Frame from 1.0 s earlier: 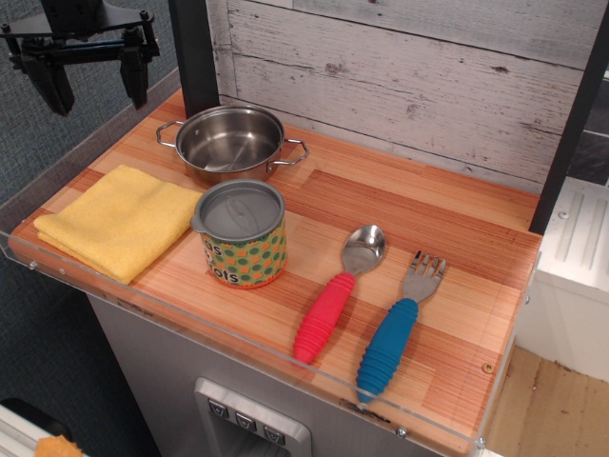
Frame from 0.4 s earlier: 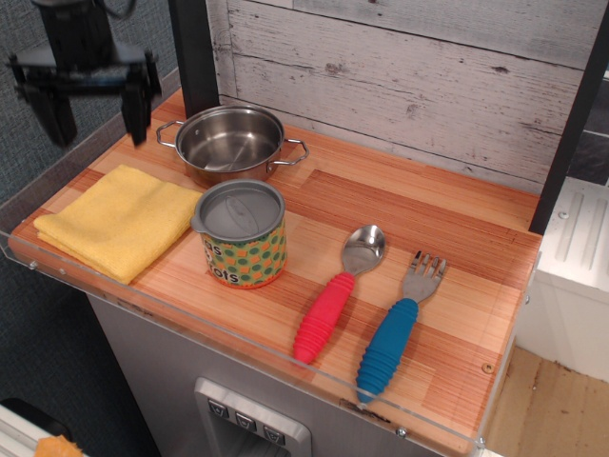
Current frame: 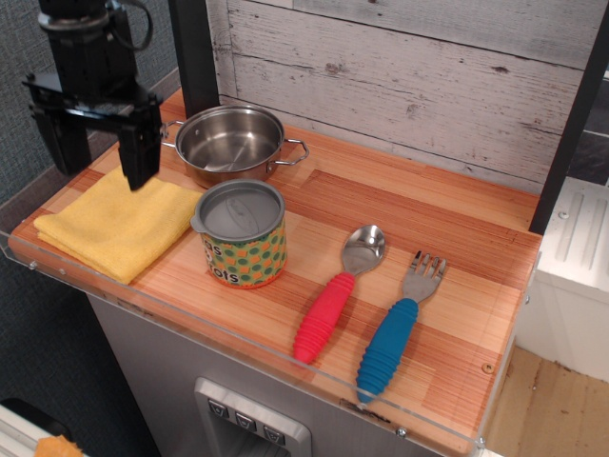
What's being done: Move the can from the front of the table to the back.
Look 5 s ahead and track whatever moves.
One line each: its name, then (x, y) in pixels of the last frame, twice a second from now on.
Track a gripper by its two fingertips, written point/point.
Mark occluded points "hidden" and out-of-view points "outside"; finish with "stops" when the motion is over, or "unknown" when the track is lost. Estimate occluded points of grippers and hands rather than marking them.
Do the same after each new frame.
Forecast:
peas and carrots can: (243, 234) (243, 234) (243, 234) (261, 222) (282, 200) (304, 183) (327, 175) (359, 169) (388, 168) stops
black robot gripper: (74, 173)/(137, 189) (112, 213)/(162, 246) (160, 234)/(197, 279) (197, 227)/(235, 268) (223, 205)/(262, 239) (248, 193)/(287, 225) (272, 185)/(311, 215) (305, 175)/(347, 206) (333, 176)/(376, 205) (281, 165)/(333, 195) (230, 174)/(294, 206)

